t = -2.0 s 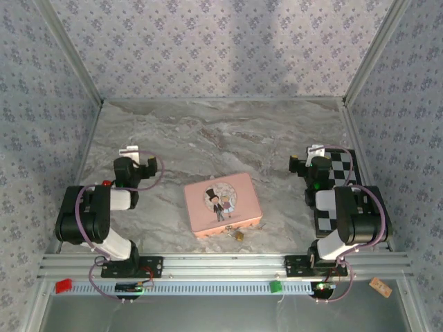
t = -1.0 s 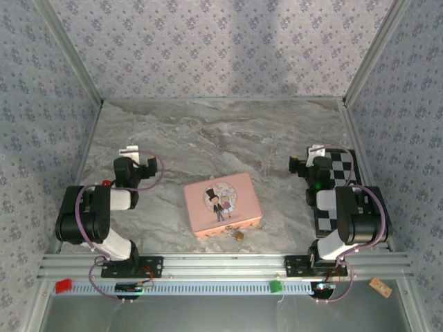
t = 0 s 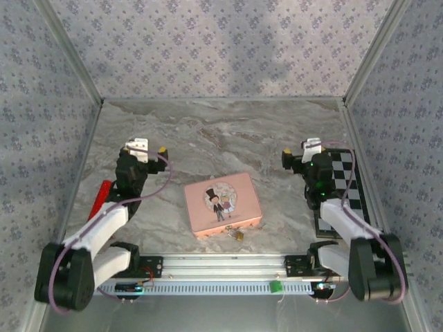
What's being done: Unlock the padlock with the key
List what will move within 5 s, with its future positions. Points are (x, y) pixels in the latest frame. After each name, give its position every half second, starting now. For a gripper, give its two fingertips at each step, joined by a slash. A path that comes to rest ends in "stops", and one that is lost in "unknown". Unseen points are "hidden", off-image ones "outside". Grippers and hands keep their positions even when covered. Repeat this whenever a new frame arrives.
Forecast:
robot's left gripper: (135, 147)/(161, 148) (126, 166)/(147, 154) (136, 185)/(156, 174) (134, 187)/(154, 177) stops
robot's right gripper: (288, 150)/(314, 149) (305, 151)/(326, 162) (282, 192)/(304, 203) (263, 222)/(283, 229) (256, 218)/(272, 226) (262, 222)/(277, 229) (260, 226)/(269, 230) (258, 227)/(264, 229) stops

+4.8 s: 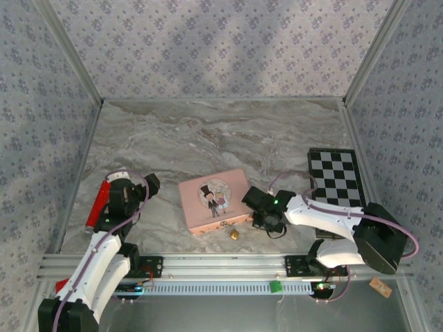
small silver key: (260, 226) (259, 227) (256, 225) hidden (232, 185) (225, 176) (221, 175) (217, 177) (213, 177) (212, 176) (208, 171)
robot's left gripper: (131, 187)/(152, 177) (131, 187)/(152, 177) (131, 187)/(152, 177) (132, 188)/(153, 178) (153, 163)/(173, 155) (179, 163)/(197, 161) (201, 168)/(213, 170) (208, 170)/(216, 173) (210, 172)/(215, 174) (213, 173)/(213, 173) (204, 166)/(205, 166)
robot's right gripper: (261, 224)/(265, 225) (257, 227)/(263, 229) (258, 227)/(259, 228) (268, 217)/(268, 217) (238, 189)/(238, 189) (225, 178)/(225, 178) (220, 179)/(220, 179) (217, 181)/(217, 181) (214, 180)/(214, 180) (214, 180)/(214, 180) (216, 176)/(224, 167)

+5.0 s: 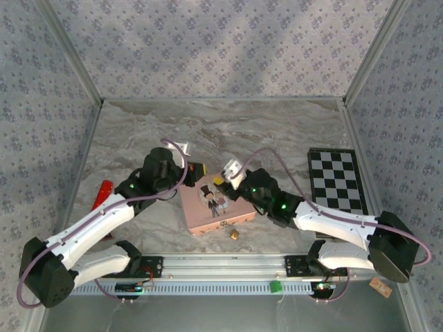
small silver key: (208, 171) (205, 154) (213, 151) (215, 152) (217, 153) (217, 154) (217, 154) (217, 155) (225, 158) (243, 163) (262, 168)
robot's left gripper: (205, 166)/(205, 166) (200, 151)/(201, 151) (210, 149)/(210, 149) (215, 150)/(215, 150) (215, 150)/(215, 150) (215, 151)/(215, 151) (215, 152)/(215, 152) (213, 154)/(216, 152) (180, 155)/(194, 150) (183, 165)/(202, 163) (196, 182)/(218, 195)
robot's right gripper: (215, 177)/(223, 167) (224, 161)/(232, 160) (216, 157)/(219, 158) (217, 156)/(219, 156) (217, 156)/(218, 156) (218, 156)/(218, 156) (218, 155)/(218, 155) (218, 155)/(218, 155) (229, 157)/(229, 157) (239, 172)/(239, 172) (268, 169)/(269, 169)

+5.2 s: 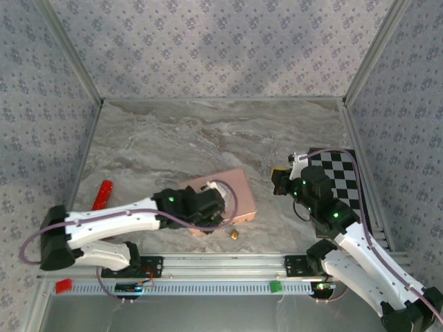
pink tin box: (217, 201) (217, 201) (209, 178) (196, 151) stops
small brass padlock: (233, 234) (233, 234) (222, 213) (213, 183) stops
small silver key: (271, 167) (271, 169) (271, 170) (270, 170) (269, 170) (266, 169) (265, 170) (264, 170) (263, 171) (260, 171) (250, 178)
robot's left gripper: (195, 197)/(215, 216) (202, 206)/(216, 225) (196, 182)/(212, 196) (181, 159)/(198, 172) (197, 177)/(218, 179) (206, 183)/(222, 179) (205, 182)/(219, 176) (210, 175)/(220, 170) (212, 174)/(218, 170) (212, 174)/(215, 173) (209, 180)/(211, 179)
robot's right gripper: (274, 169)/(274, 169) (274, 171)/(274, 171) (273, 172)/(273, 172) (273, 171)/(273, 171) (271, 172)/(271, 172) (268, 171)/(268, 171) (267, 172)/(267, 172) (267, 172)/(267, 172) (266, 172)/(266, 172) (262, 173)/(262, 173) (251, 181)/(251, 181)

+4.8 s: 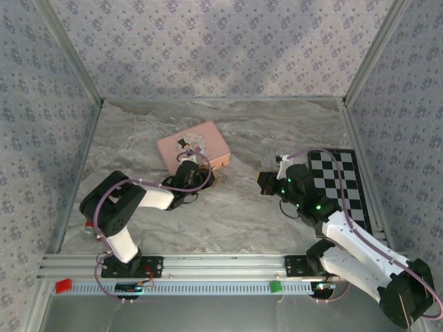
small brass padlock: (213, 182) (210, 185) (208, 184) (206, 184) (205, 184) (204, 184) stops
small silver key: (257, 172) (242, 184) (230, 190) (225, 189) (220, 189) (215, 188) (211, 188) stops
robot's left gripper: (210, 176)/(213, 175) (208, 181)/(210, 180) (207, 179)/(208, 178) (206, 177)/(207, 177) (204, 178)/(205, 177) (202, 178)/(203, 178) (201, 178)/(202, 177) stops
robot's right gripper: (258, 174)/(258, 174) (244, 186)/(244, 186) (233, 192)/(233, 192) (226, 192)/(226, 192) (220, 193)/(220, 193) (216, 189)/(216, 189) (212, 189)/(212, 189) stops

